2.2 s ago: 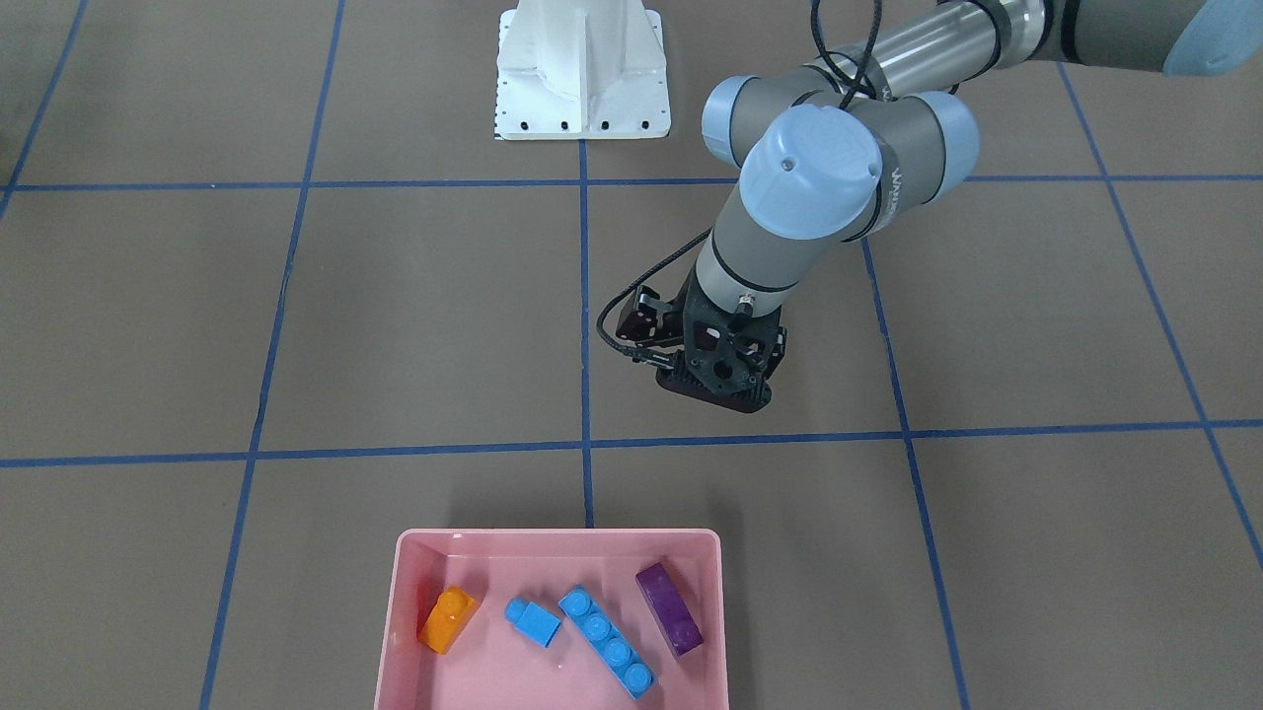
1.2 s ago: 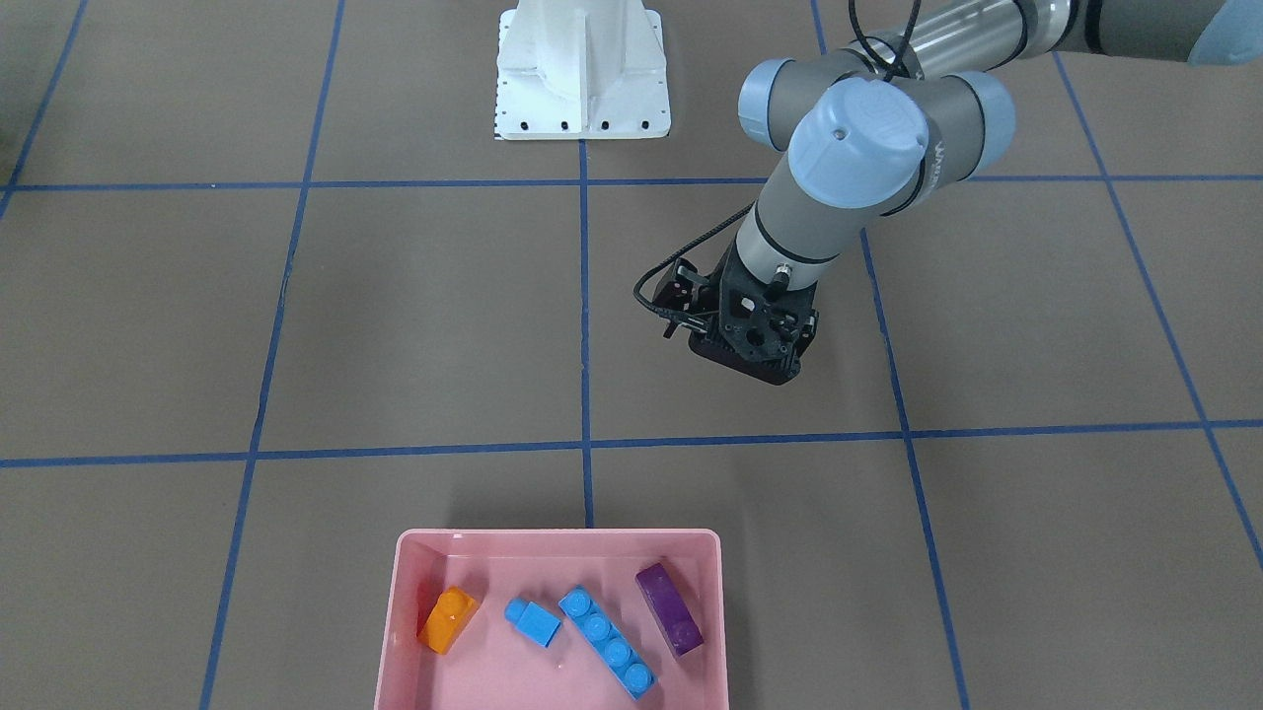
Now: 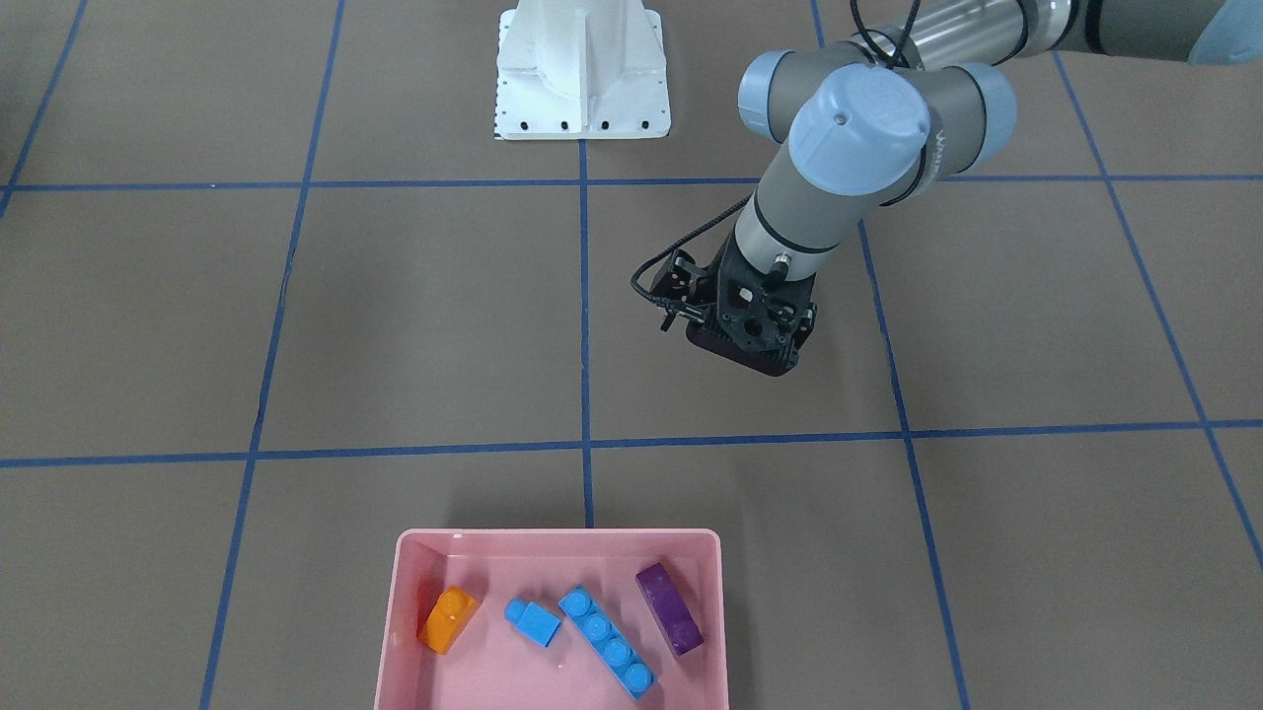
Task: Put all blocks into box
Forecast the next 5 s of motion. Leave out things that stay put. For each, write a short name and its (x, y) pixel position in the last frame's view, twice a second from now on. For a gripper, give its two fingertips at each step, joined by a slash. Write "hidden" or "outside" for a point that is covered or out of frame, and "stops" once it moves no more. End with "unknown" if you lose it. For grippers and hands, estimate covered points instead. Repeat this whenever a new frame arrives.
green block: hidden hidden (2, 179) (2, 236) (2, 292) (34, 351) (136, 416) (240, 490) (343, 570) (447, 651) hidden
small blue block: (533, 621) (533, 621) (533, 621) (533, 621) (533, 621) (533, 621) (533, 621) (536, 613) (540, 601) (544, 589) (545, 588)
robot's left gripper: (745, 357)/(670, 326) (797, 340)/(723, 308) (930, 312)/(853, 281) (1108, 308)/(1021, 291) (1251, 289)/(1159, 269) outside outside stops
robot's right gripper: outside outside outside outside outside outside (114, 426)/(69, 421) (312, 567)/(269, 559) (443, 656)/(404, 648) (514, 649)/(446, 638) (476, 633)/(369, 619)

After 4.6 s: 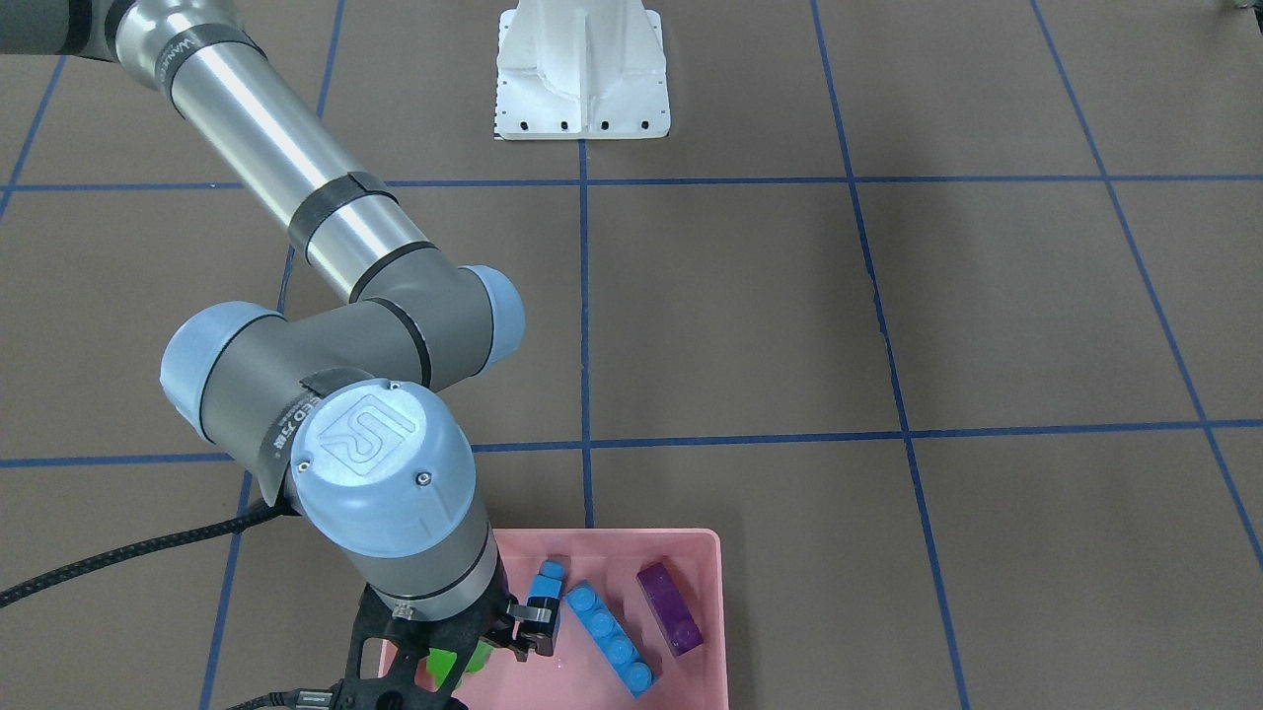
robot's right gripper: (517, 650)/(442, 637) (458, 626)/(349, 613) (156, 535)/(29, 541) outside outside outside outside outside outside stops

